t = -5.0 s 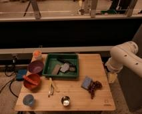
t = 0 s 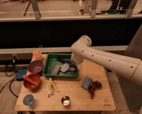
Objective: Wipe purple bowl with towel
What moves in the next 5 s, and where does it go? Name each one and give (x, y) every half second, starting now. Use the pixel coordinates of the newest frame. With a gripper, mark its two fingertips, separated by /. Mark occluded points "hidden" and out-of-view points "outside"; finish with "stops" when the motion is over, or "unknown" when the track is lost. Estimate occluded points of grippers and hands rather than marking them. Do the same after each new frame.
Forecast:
robot's right gripper: (78, 69)/(71, 61) (73, 65)/(71, 63) (73, 64)/(72, 63) (72, 64)/(71, 63) (72, 65)/(71, 64) (73, 66)/(70, 62) (72, 64)/(72, 63) (73, 65)/(71, 62) (71, 68)/(63, 60) (68, 69)/(59, 60) (67, 70)/(60, 59)

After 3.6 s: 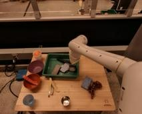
small gray towel: (65, 68) (65, 68) (65, 68) (65, 68) (65, 68) (65, 68) (65, 67) (66, 66) (66, 65) (66, 63) (67, 62)
robot's right gripper: (73, 66)/(70, 62) (70, 69)/(62, 59) (68, 69)/(60, 59) (66, 70)/(60, 59) (66, 71)/(59, 60) (66, 71)/(60, 61) (66, 72)/(60, 63) (66, 74)/(60, 65) (64, 71)/(62, 68) (64, 69)/(63, 68) (65, 66)/(65, 65)

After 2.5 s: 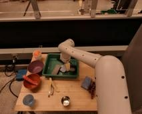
small gray towel: (65, 68) (65, 67) (66, 66) (66, 65) (66, 63) (67, 62) (67, 61) (68, 61) (68, 60) (60, 61) (47, 63)
robot's right gripper: (66, 71)/(60, 61) (66, 72)/(60, 63) (66, 74)/(60, 65) (64, 71)/(62, 68) (64, 69)/(63, 68) (65, 66)/(65, 65) (66, 64)/(66, 63) (67, 63)/(67, 62) (68, 62)/(67, 61) (61, 63)/(60, 62) (46, 65)/(45, 64)

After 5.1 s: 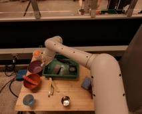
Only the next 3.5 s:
small gray towel: (44, 63) (43, 63) (41, 63) (40, 63) (38, 63) (37, 63) stops
robot's right gripper: (43, 65)/(43, 65) (35, 69)/(34, 68) (35, 68)/(34, 67) (36, 68)/(33, 67) (37, 65)/(36, 65) (36, 65)/(35, 65) stops

